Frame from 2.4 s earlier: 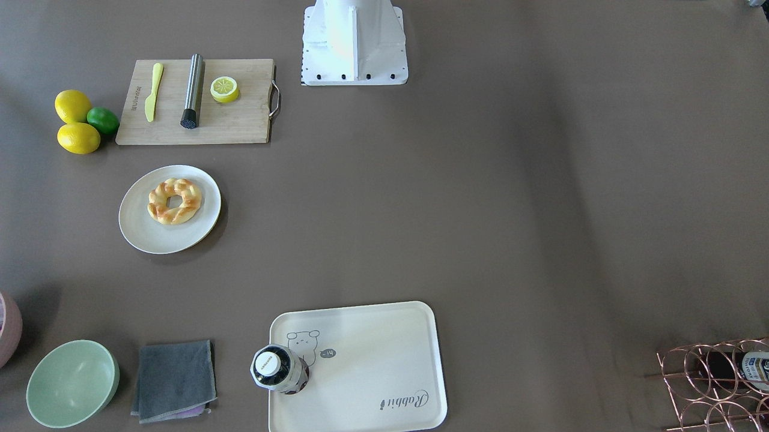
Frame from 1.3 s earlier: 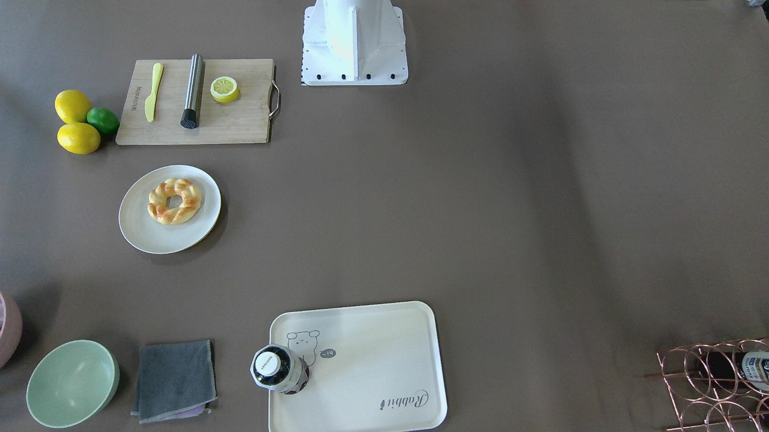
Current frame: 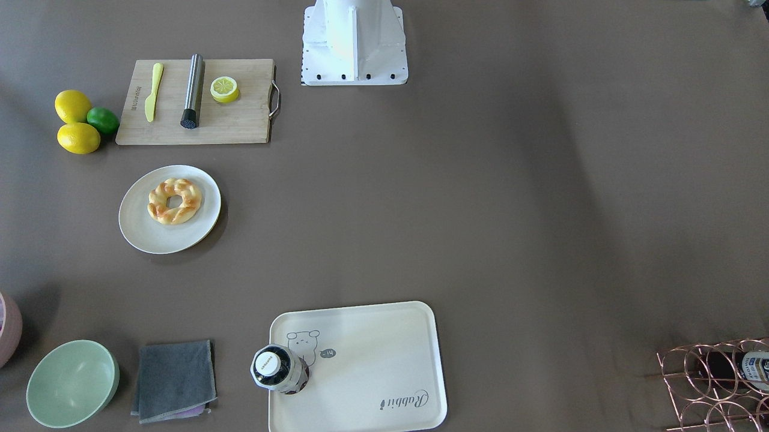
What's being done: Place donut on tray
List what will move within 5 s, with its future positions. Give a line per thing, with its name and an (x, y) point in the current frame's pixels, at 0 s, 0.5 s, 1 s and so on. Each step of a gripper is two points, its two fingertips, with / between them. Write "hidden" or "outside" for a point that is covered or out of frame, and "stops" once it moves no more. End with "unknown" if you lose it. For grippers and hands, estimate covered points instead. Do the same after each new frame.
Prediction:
white round plate: (171, 209) (171, 209) (171, 209) (171, 209) (171, 209) (172, 208) (178, 202) (185, 197) (231, 200) (277, 204) (315, 206)
golden twisted donut: (174, 200) (174, 200) (174, 200) (174, 200) (174, 200) (176, 199) (184, 193) (192, 187) (236, 191) (279, 195) (316, 197)
robot's left gripper: outside outside outside outside outside outside outside outside outside (728, 198)/(692, 189) (588, 206)/(549, 198)
robot's right gripper: outside outside (54, 203)/(5, 212) (115, 209)/(74, 222) (143, 212)/(104, 223) (144, 215)/(119, 222) (137, 215)/(137, 215) (136, 209)/(135, 209) (179, 214)/(178, 215) (234, 217)/(233, 217) (260, 216)/(259, 217)

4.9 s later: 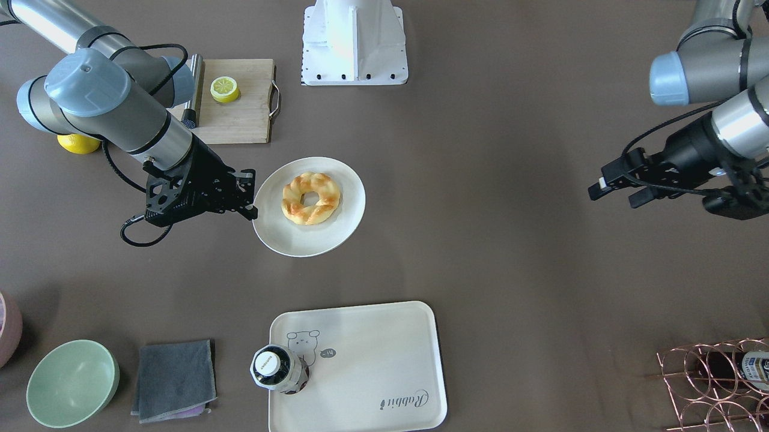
white round plate: (309, 206) (330, 204) (351, 202) (366, 200) (370, 197) (372, 194) (371, 191) (370, 188) (382, 198) (391, 222) (397, 259)
golden twisted donut: (310, 198) (331, 196) (351, 194) (366, 191) (370, 188) (372, 185) (370, 183) (369, 180) (372, 191) (377, 215) (380, 253)
robot's left gripper: (629, 205)/(590, 197) (502, 202)/(461, 194) (463, 189)/(421, 181) (439, 186)/(397, 177) (429, 187)/(400, 182) (425, 187)/(402, 182) (414, 184)/(411, 183) (413, 181)/(410, 181) (421, 186)/(417, 186) (436, 208)/(434, 208) (437, 236)/(435, 237)
robot's right gripper: (255, 216)/(254, 217) (277, 212)/(276, 213) (299, 209)/(298, 209) (311, 204)/(310, 204) (313, 203)/(312, 204) (318, 200)/(317, 200) (317, 201)/(316, 201) (323, 198)/(310, 201) (327, 193)/(284, 203) (307, 190)/(260, 201) (294, 186)/(247, 197)

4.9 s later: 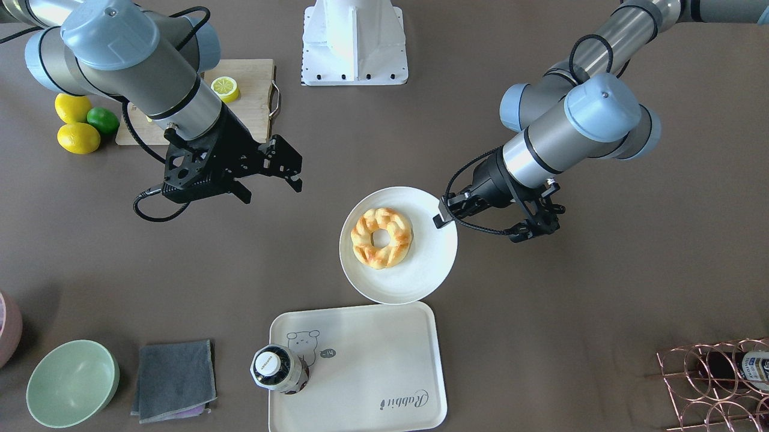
white round plate: (398, 245) (396, 293) (395, 336) (393, 350) (392, 364) (387, 369) stops
golden twisted donut: (381, 238) (379, 288) (377, 335) (375, 350) (373, 365) (368, 370) stops
robot's left gripper: (437, 227)/(434, 227) (427, 268)/(425, 269) (420, 303)/(419, 305) (408, 323)/(407, 325) (409, 328)/(407, 331) (411, 318)/(394, 339) (454, 309)/(431, 335) (574, 287)/(549, 306) (709, 250)/(679, 260) outside outside
robot's right gripper: (298, 189)/(252, 200) (282, 183)/(235, 193) (267, 186)/(220, 196) (263, 190)/(216, 199) (263, 191)/(216, 199) (262, 192)/(215, 201) (259, 196)/(212, 205) (191, 224)/(139, 230) (39, 228)/outside outside outside

